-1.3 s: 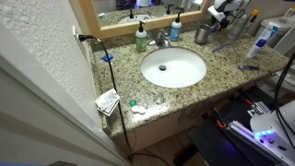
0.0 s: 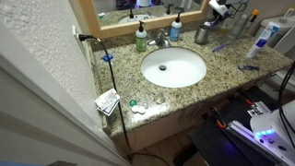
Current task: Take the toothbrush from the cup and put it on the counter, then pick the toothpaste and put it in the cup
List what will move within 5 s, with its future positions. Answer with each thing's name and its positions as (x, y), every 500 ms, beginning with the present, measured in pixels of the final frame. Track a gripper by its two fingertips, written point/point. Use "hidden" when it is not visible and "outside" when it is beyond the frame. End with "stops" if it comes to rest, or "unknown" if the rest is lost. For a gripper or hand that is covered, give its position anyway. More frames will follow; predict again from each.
purple and white toothpaste tube: (213, 22) (218, 13) (222, 4) (218, 2) (218, 3) (214, 8) (208, 10) (203, 15) (201, 19) hidden hidden
gripper: (217, 23)/(214, 22) (225, 11)/(221, 10) outside outside outside (218, 3)/(215, 2) (210, 4)/(206, 4) (205, 10)/(202, 10) (203, 12)/(199, 12) (203, 13)/(199, 13) (206, 18)/(202, 18)

